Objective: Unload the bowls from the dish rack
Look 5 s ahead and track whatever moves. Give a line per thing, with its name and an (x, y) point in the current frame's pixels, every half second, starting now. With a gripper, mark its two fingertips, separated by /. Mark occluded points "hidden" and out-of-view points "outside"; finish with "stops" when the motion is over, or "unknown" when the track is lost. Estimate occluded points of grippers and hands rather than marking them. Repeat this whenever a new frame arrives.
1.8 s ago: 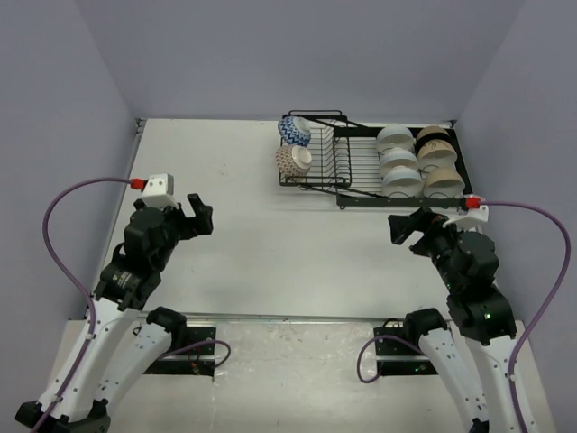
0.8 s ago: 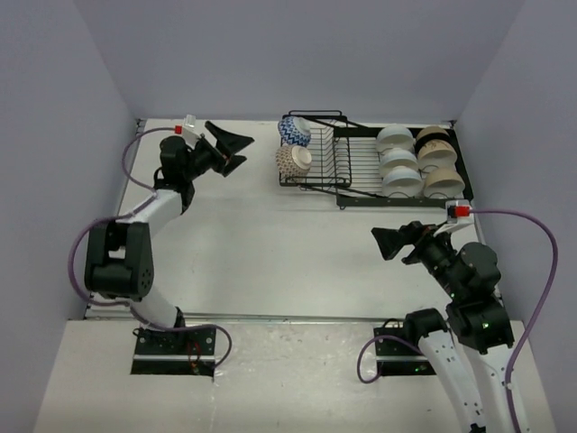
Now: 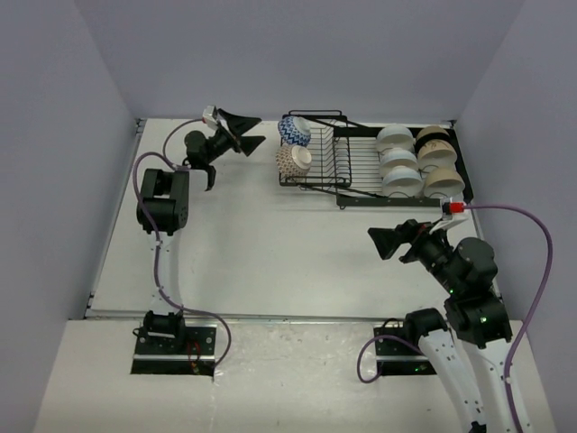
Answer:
blue zigzag bowl with orange inside: (294, 131) (294, 131) (294, 131) (294, 131) (294, 131) (294, 131) (296, 131) (298, 130) (300, 122) (295, 99) (253, 150)
robot's left gripper: (264, 137)/(261, 121) (273, 130)/(267, 115) (280, 130)/(274, 115) (285, 129)/(278, 116) (286, 128)/(280, 117) (289, 126)/(285, 119) (290, 126)/(289, 125) (294, 123)/(294, 123) (295, 115)/(295, 115) (298, 79)/(298, 79) (272, 143)/(272, 143)

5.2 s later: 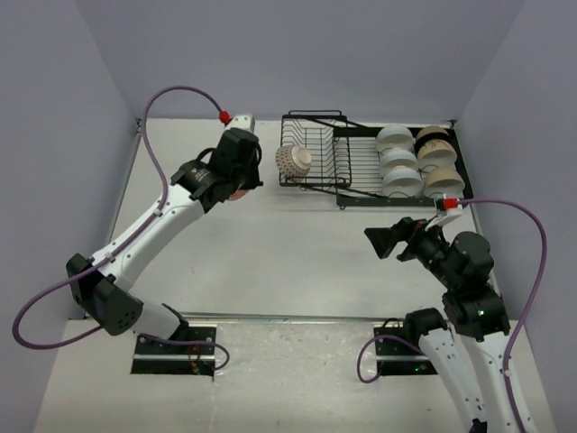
blue zigzag bowl with orange inside: (234, 180) (226, 244) (225, 260) stops
robot's left gripper: (255, 176)/(255, 176) (241, 262)/(241, 263) (232, 261)/(255, 267) (232, 179)/(262, 173) (254, 150)/(258, 135) (270, 161)/(268, 147) (278, 165)/(275, 150) (284, 164)/(279, 147) (287, 160)/(283, 147) (288, 156)/(287, 152) (294, 149)/(294, 149)

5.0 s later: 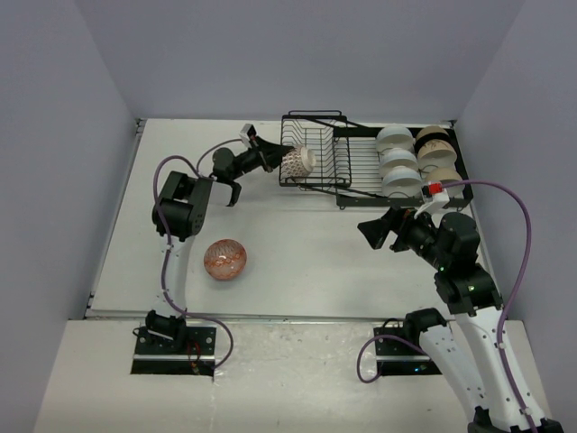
brown patterned bowl: (298, 162) (301, 143) (296, 132) (237, 217) (218, 253) (222, 254) (220, 256) stops
robot's left gripper: (294, 149)/(294, 149) (298, 130)/(298, 129) (310, 129)/(310, 129) (242, 247)/(242, 247) (236, 257)/(237, 257) stops

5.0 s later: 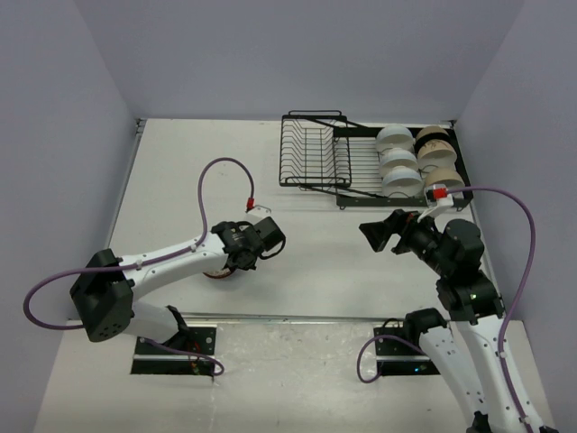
white bowl: (402, 182) (402, 182) (402, 182) (402, 182) (402, 182) (402, 182) (402, 181) (401, 181) (398, 173) (395, 174) (395, 167)
robot's left gripper: (237, 258)/(239, 258) (220, 242)/(254, 249) (181, 206)/(220, 201) (181, 216)/(219, 214) (188, 215)/(226, 216) (196, 216)/(232, 219) (199, 215)/(234, 218) (202, 214)/(237, 218) stops
robot's right gripper: (361, 224)/(387, 221) (361, 224)/(386, 221) (377, 190)/(399, 208) (403, 173)/(413, 196) (401, 172)/(405, 186) (401, 169)/(402, 173) (398, 171)/(398, 172) (397, 170)/(397, 170) (393, 161)/(393, 161) (390, 167)/(391, 168) (389, 162)/(389, 162)

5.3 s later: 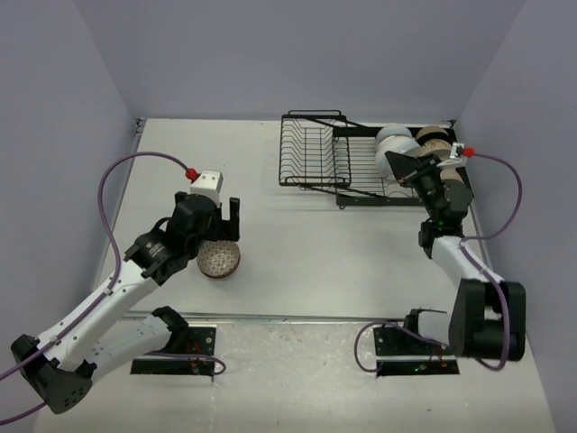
white bowl: (397, 156) (365, 161) hidden (303, 261) stops
robot's left gripper: (203, 215)/(238, 219) (230, 190)/(262, 195) (199, 182)/(235, 181) (173, 192)/(212, 187) (179, 205)/(217, 202) (190, 210)/(226, 211) (195, 211)/(230, 214) (198, 211)/(233, 214) (201, 211)/(235, 215) stops
robot's right gripper: (387, 152)/(387, 152) (324, 214)/(325, 214) (303, 274)/(303, 273) (294, 284)/(297, 276) (299, 258)/(315, 235) (389, 173)/(402, 196) (401, 158)/(401, 180) (399, 149)/(398, 161) (397, 149)/(397, 150) stops

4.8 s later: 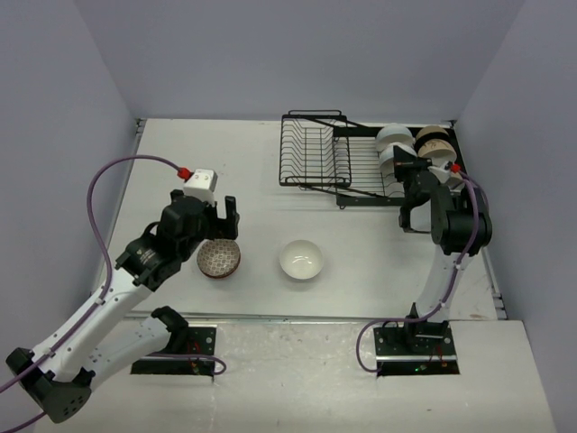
white bowl: (398, 159) (393, 154) (389, 145) (354, 155) (324, 213) (310, 241) (303, 254) (302, 255) (304, 260) (304, 261) (306, 256)
robot's left gripper: (203, 210)/(237, 215) (203, 210)/(237, 216) (203, 210)/(237, 215) (184, 207)/(220, 206) (142, 210)/(178, 195) (142, 209)/(177, 195) (144, 209)/(180, 195) (145, 209)/(180, 195) (147, 209)/(183, 196) stops
robot's right gripper: (395, 148)/(395, 148) (390, 143)/(390, 143) (385, 137)/(385, 138) (362, 131)/(363, 131) (292, 232)/(292, 231) (292, 261)/(293, 261) (289, 273)/(292, 270) (289, 276)/(294, 269) (290, 274)/(290, 274) (288, 277)/(288, 277) (289, 274)/(295, 267)

